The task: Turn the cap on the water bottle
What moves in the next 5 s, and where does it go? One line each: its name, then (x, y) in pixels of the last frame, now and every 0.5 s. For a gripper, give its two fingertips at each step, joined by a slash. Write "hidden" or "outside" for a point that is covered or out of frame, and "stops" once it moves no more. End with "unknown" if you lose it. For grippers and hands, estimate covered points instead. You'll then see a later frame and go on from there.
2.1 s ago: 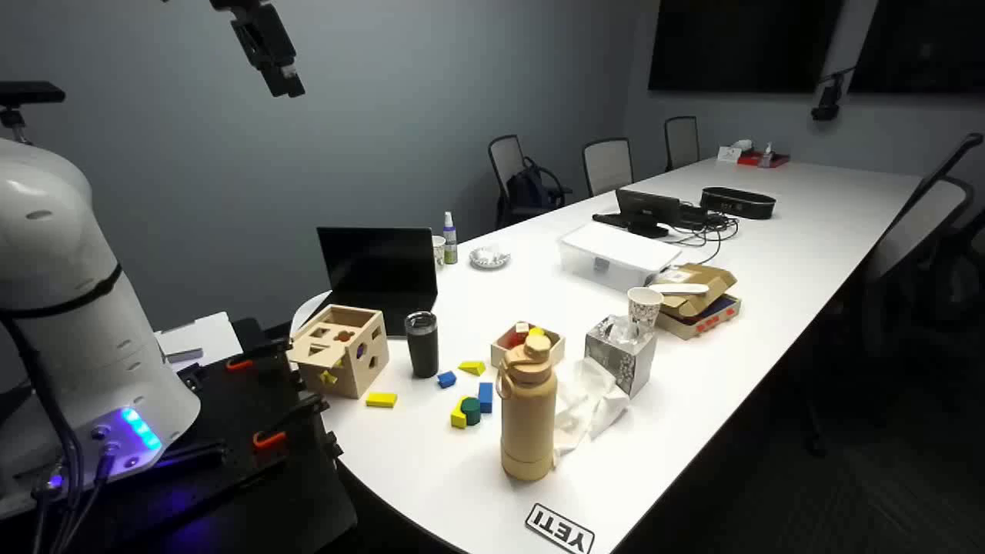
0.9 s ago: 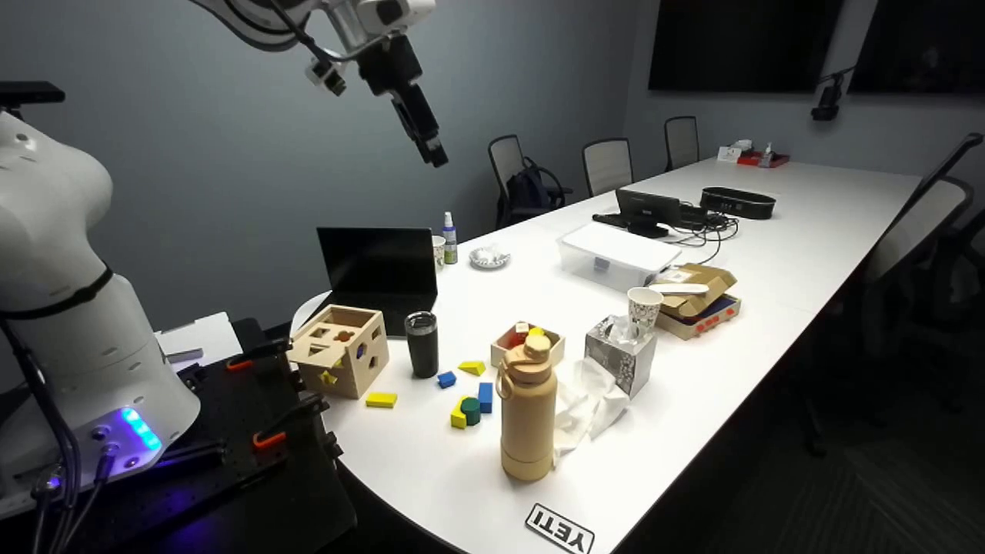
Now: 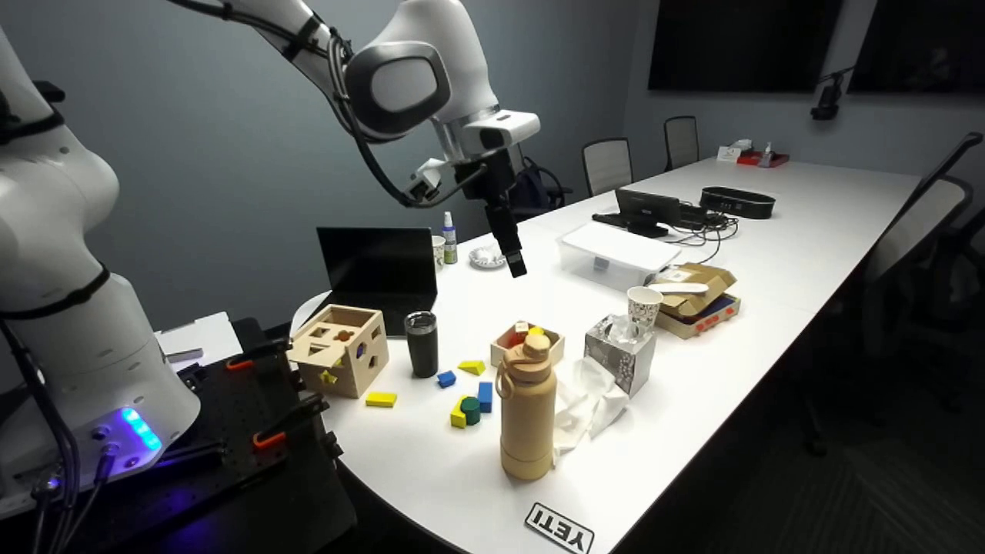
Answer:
gripper: (520, 271)/(512, 251) (535, 317)/(528, 292) (536, 332)/(530, 304) (535, 345)/(531, 315) (532, 358)/(529, 327) (531, 363)/(529, 339) (535, 357)/(534, 342) (535, 359)/(536, 345) (530, 356)/(534, 343) (533, 356)/(539, 343) (534, 354)/(543, 342)

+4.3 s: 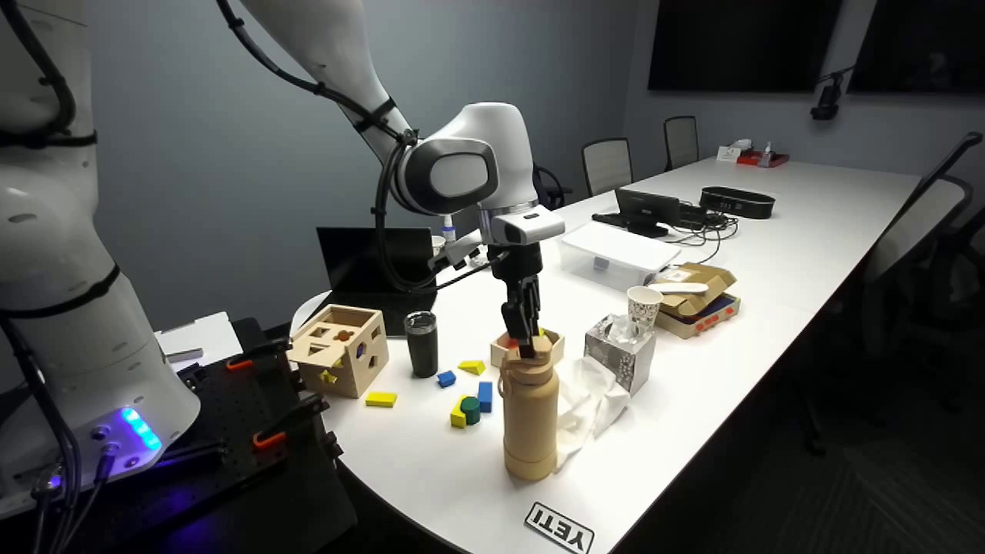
gripper: (530, 355)/(534, 343) (535, 355)/(542, 343) (535, 354)/(544, 343) (535, 355)/(547, 345) (535, 355)/(551, 347) (536, 354)/(554, 347) (537, 354)/(554, 347) (543, 351)/(556, 344) (548, 352)/(558, 345) (533, 363)/(553, 349) (537, 349)/(560, 334)

